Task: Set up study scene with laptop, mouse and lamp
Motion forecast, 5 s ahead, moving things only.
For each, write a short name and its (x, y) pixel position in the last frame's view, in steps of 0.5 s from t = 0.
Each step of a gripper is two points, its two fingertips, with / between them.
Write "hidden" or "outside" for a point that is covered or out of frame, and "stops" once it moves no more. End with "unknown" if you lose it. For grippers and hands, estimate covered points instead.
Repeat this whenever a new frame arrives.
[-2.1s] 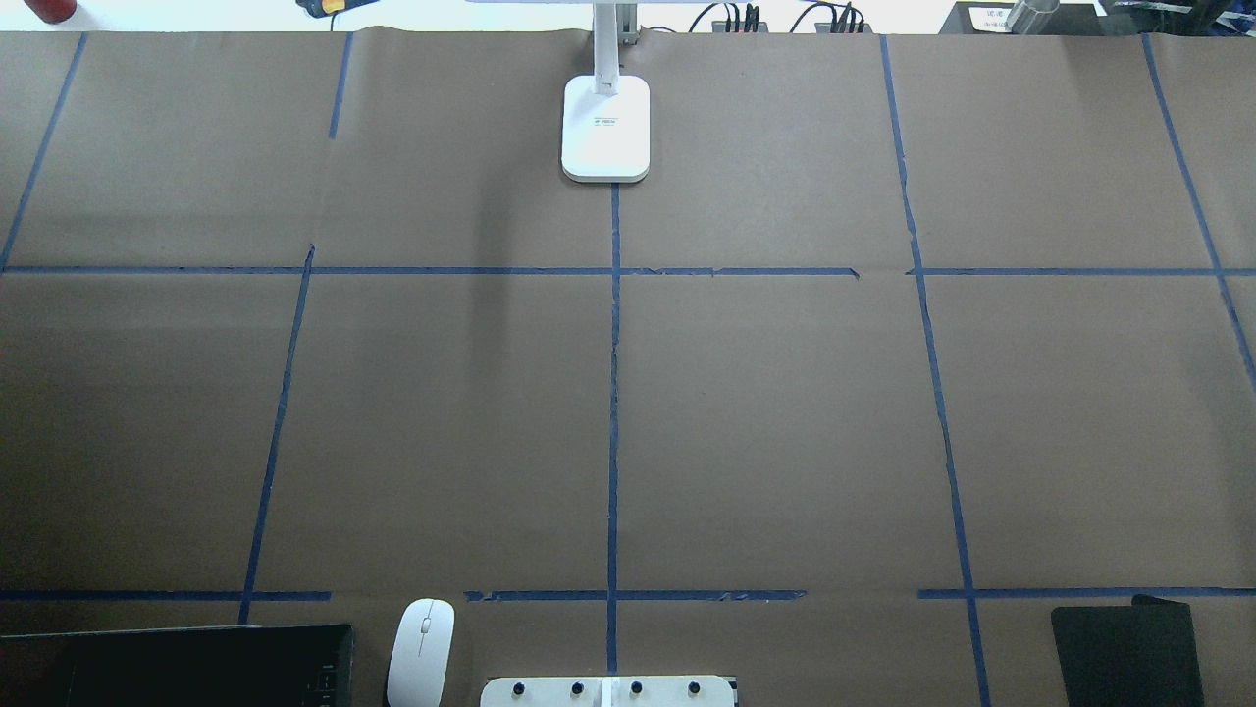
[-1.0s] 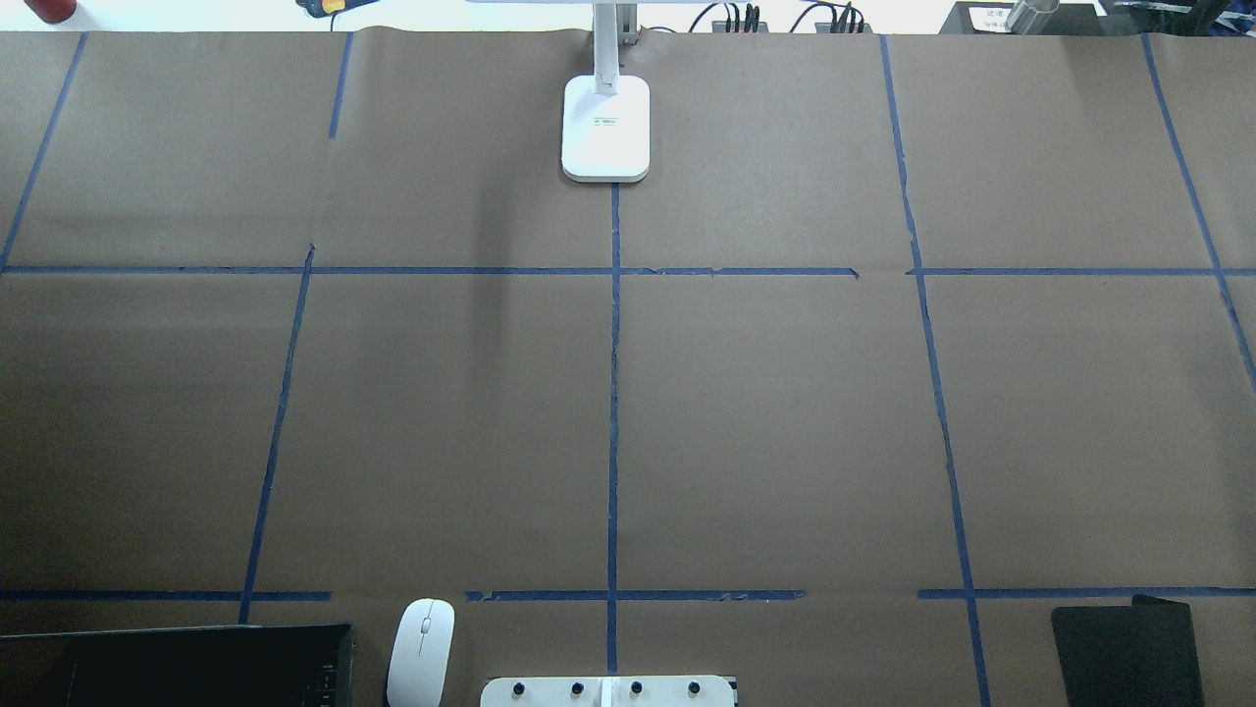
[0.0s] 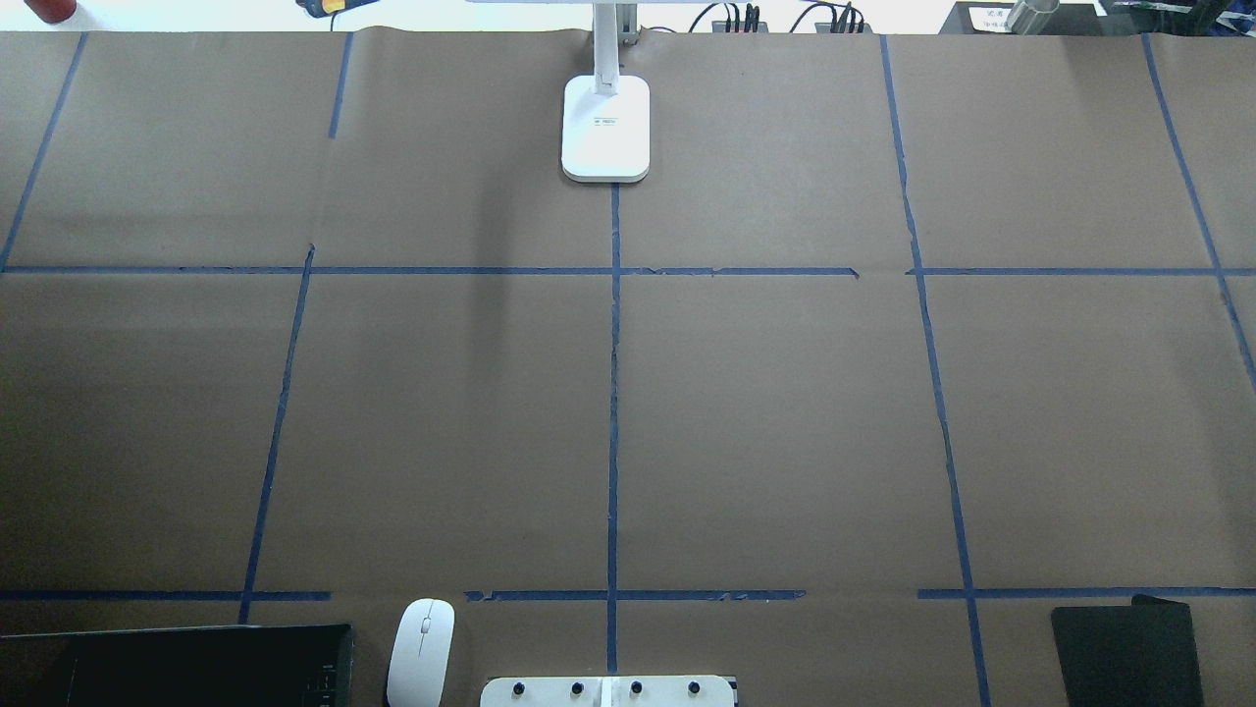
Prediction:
robot's left gripper: outside outside outside outside outside outside/(81, 479) (63, 653)/(128, 543) (55, 670)/(109, 557) (45, 704)/(97, 590) outside/(101, 601) outside/(107, 604)

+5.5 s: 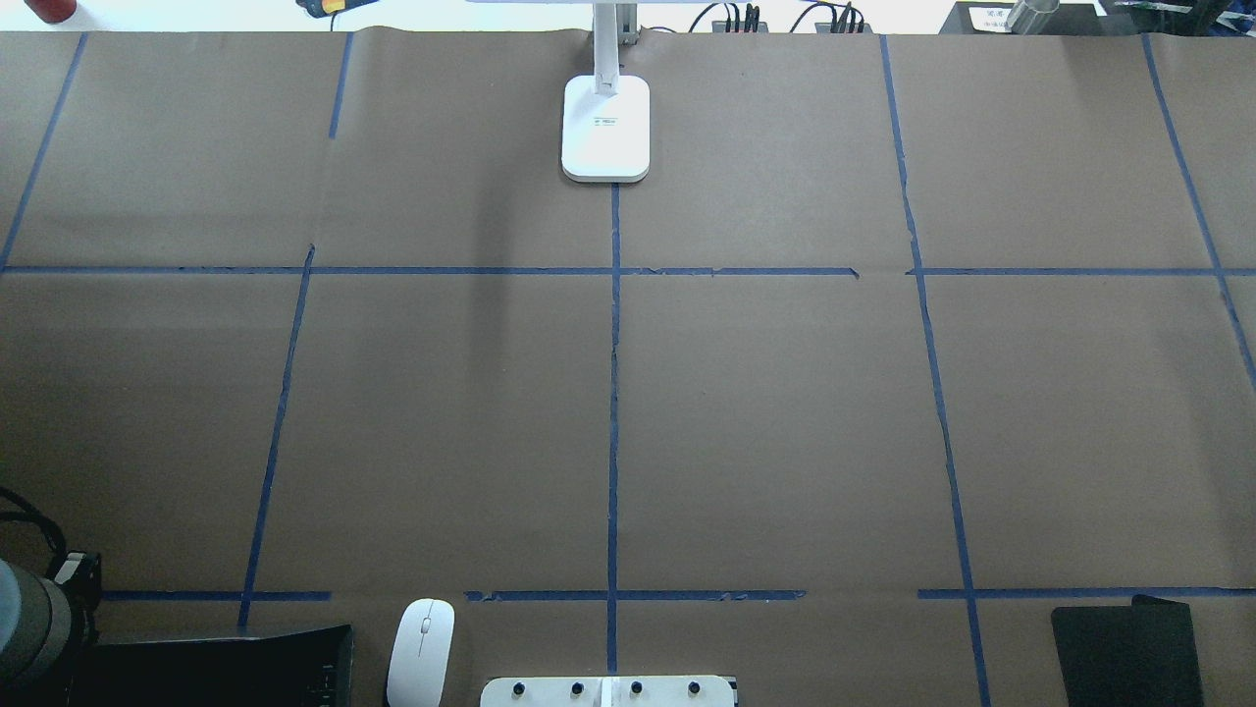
grey open laptop: (180, 679) (181, 651) (197, 580) (239, 486) (299, 409) (386, 351) (488, 315) (544, 306) (558, 300) (565, 295) (569, 291)
robot's left gripper: (75, 662)/(85, 635) (57, 593)/(59, 587) (43, 486)/(44, 480) (102, 376)/(103, 370) (192, 302)/(193, 297) (324, 240)/(324, 234) (442, 211)/(442, 206) (508, 202)/(507, 197) (526, 198)/(526, 193) (536, 195)/(536, 190) (546, 190)/(546, 184)

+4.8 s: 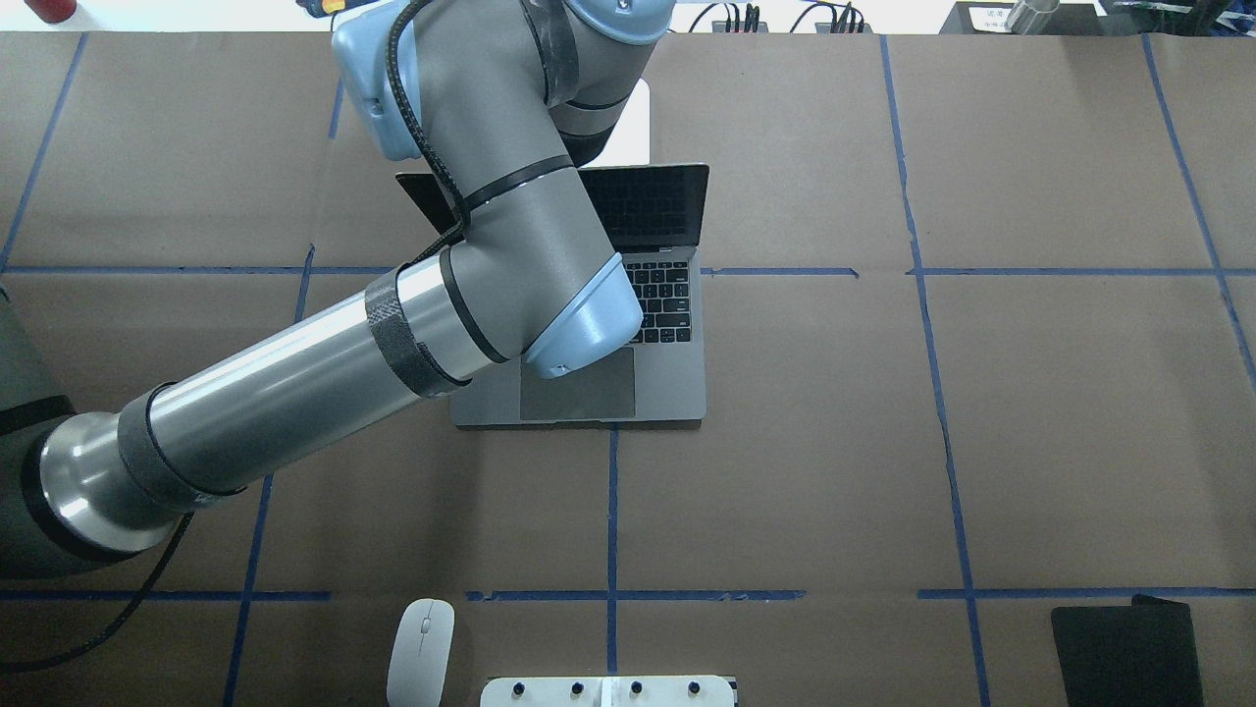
robot's left gripper: (544, 191)/(544, 186) (551, 191)/(551, 176) (551, 213)/(553, 140) (533, 226)/(541, 143) (468, 282)/(489, 196) (389, 385)/(443, 301) (331, 475)/(422, 415) (369, 540)/(462, 504) (380, 570)/(471, 539) (382, 586)/(474, 567) (386, 588)/(479, 571)
robot's right gripper: outside outside outside outside outside outside (1109, 345)/(1190, 366) (1073, 406)/(1153, 425) (1098, 482)/(1179, 503) (1104, 540)/(1189, 561) (1099, 601)/(1186, 625)

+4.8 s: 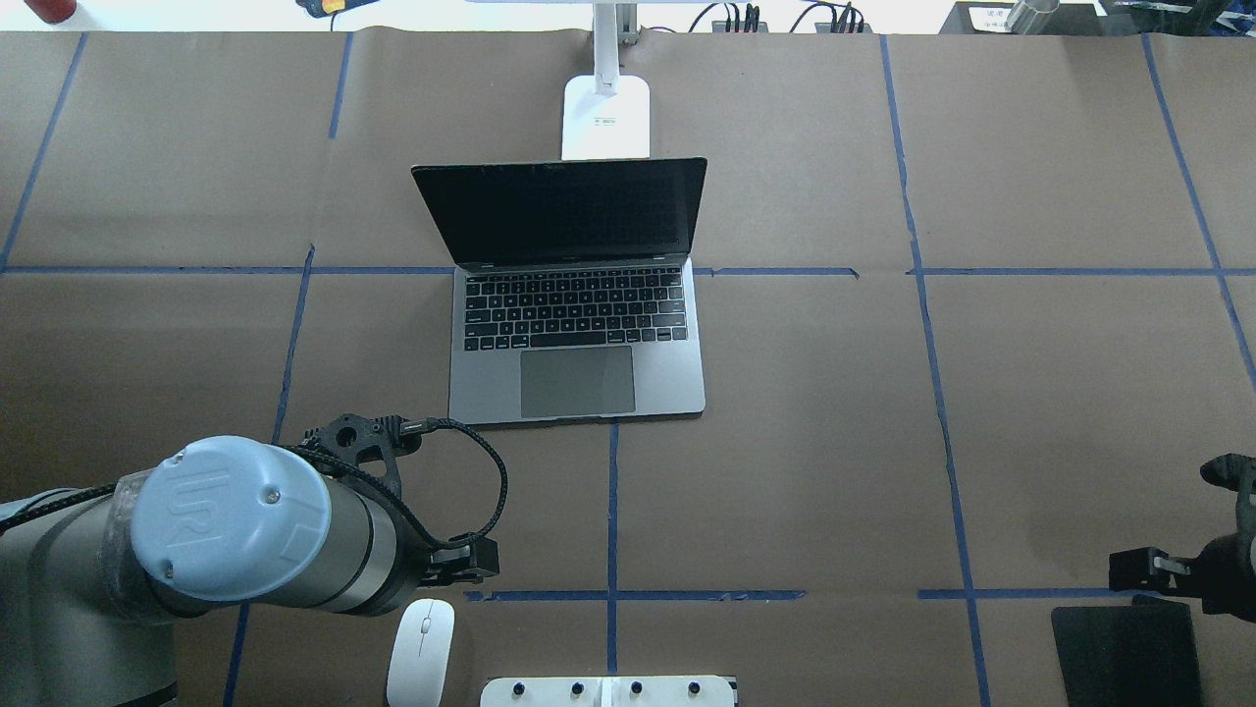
black mouse pad: (1128, 664) (1128, 664) (1128, 664) (1128, 664) (1128, 664) (1131, 664) (1139, 664) (1109, 652) (1078, 640) (1032, 610) (987, 560)
robot's right gripper: (1115, 581)/(1202, 603) (1087, 625)/(1173, 649) (1127, 634)/(1215, 658) (1137, 650)/(1226, 673) (1144, 668)/(1234, 689) (1153, 673)/(1232, 691) (1181, 679)/(1207, 685) (1194, 679)/(1195, 679) (1157, 654)/(1159, 654) (1073, 603)/(1074, 603) (1023, 543)/(1024, 544)

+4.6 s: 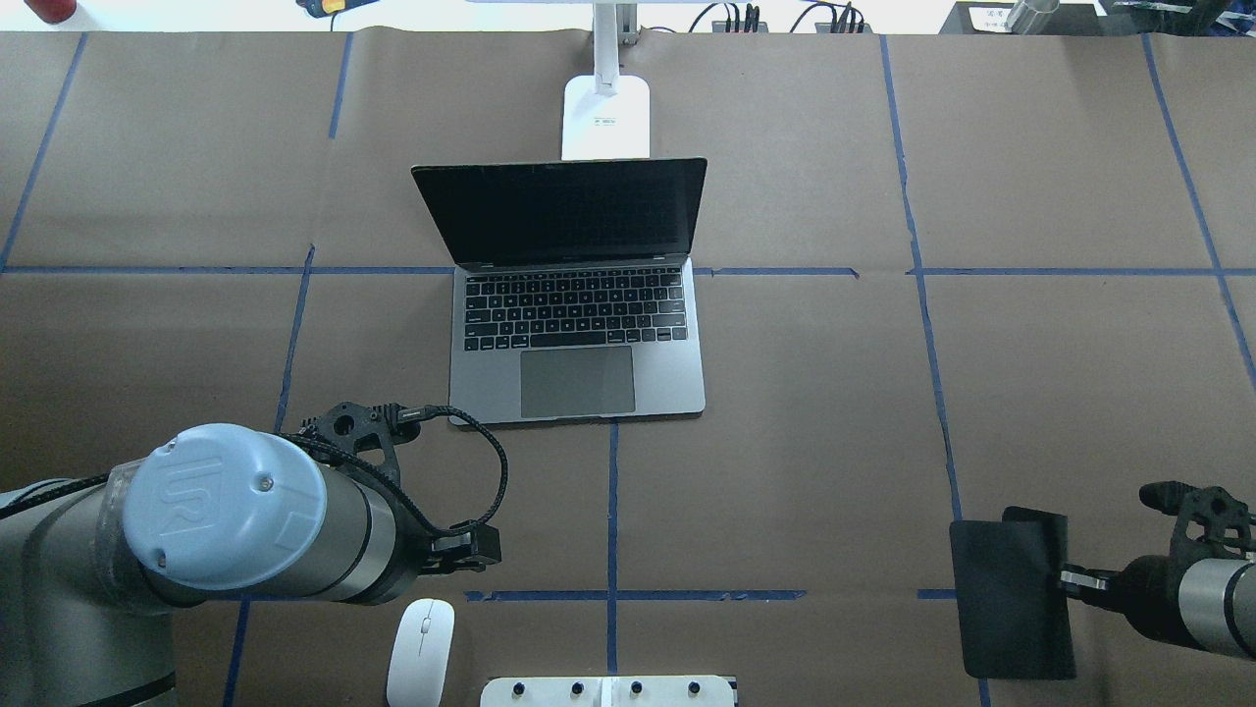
black mouse pad: (1013, 595) (977, 546) (891, 470) (830, 401) (779, 341) stops
robot's left gripper: (387, 577)/(479, 560) (387, 575)/(479, 557) (384, 567)/(476, 549) (381, 557)/(473, 537) (380, 553)/(472, 533) (380, 551)/(471, 531) (379, 550)/(471, 530) (377, 551)/(468, 532) (362, 565)/(451, 557) (351, 614)/(439, 613) (363, 662)/(449, 661)
robot's right gripper: (1055, 585)/(1056, 585) (1012, 529)/(1013, 529) (924, 450)/(925, 450) (856, 376)/(857, 377) (800, 310)/(801, 310) (799, 307)/(800, 308) (797, 310)/(816, 313) (804, 282)/(867, 293) (866, 250)/(941, 261) (974, 232)/(1058, 232) (1079, 252)/(1167, 246)

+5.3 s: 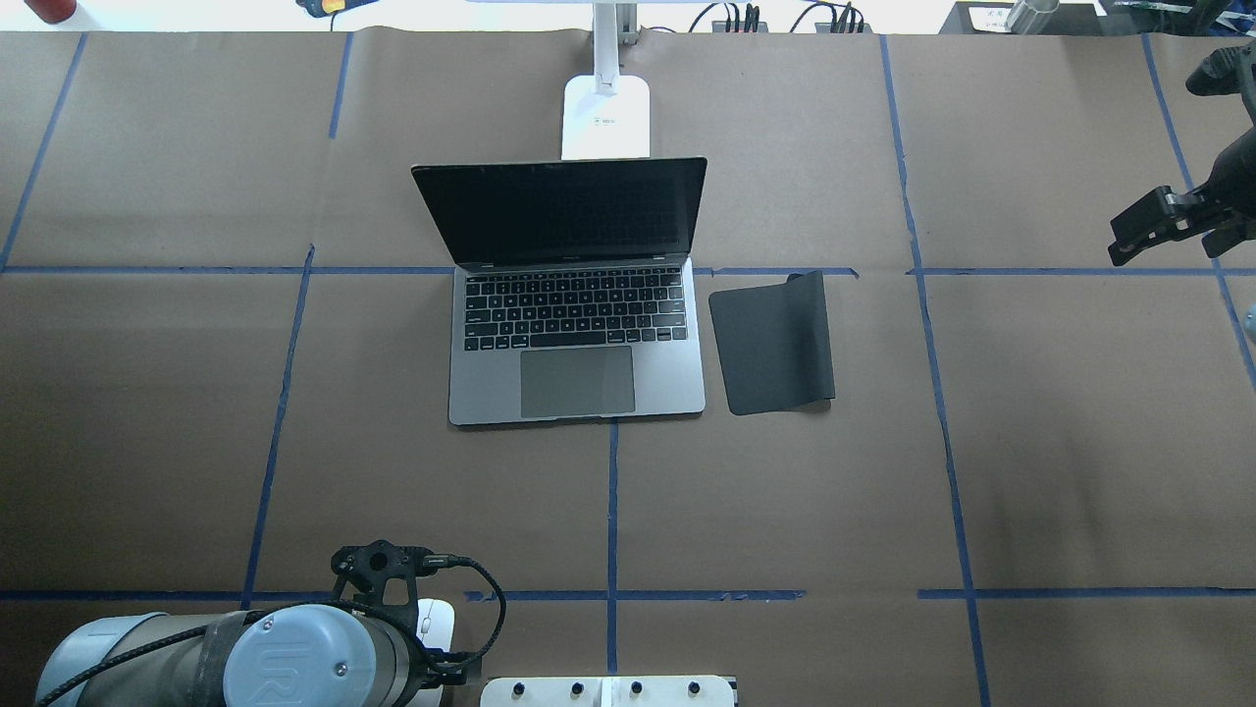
white computer mouse: (420, 654) (420, 654) (420, 654) (429, 643) (444, 580) (522, 498) (629, 424) (711, 377) (750, 351) (771, 333) (765, 326)
robot's left gripper: (374, 667)/(458, 667) (381, 666)/(463, 667) (391, 666)/(463, 666) (409, 655)/(463, 654) (415, 593)/(470, 592) (485, 507)/(541, 506) (600, 438)/(656, 434) (700, 385)/(752, 381) (738, 359)/(788, 354) (749, 348)/(797, 343) (742, 341)/(790, 335)
robot's right gripper: (1116, 259)/(1204, 251) (1121, 260)/(1209, 252) (1122, 260)/(1210, 252) (1122, 260)/(1211, 252) (1145, 266)/(1233, 257) (1240, 297)/outside outside outside outside outside outside

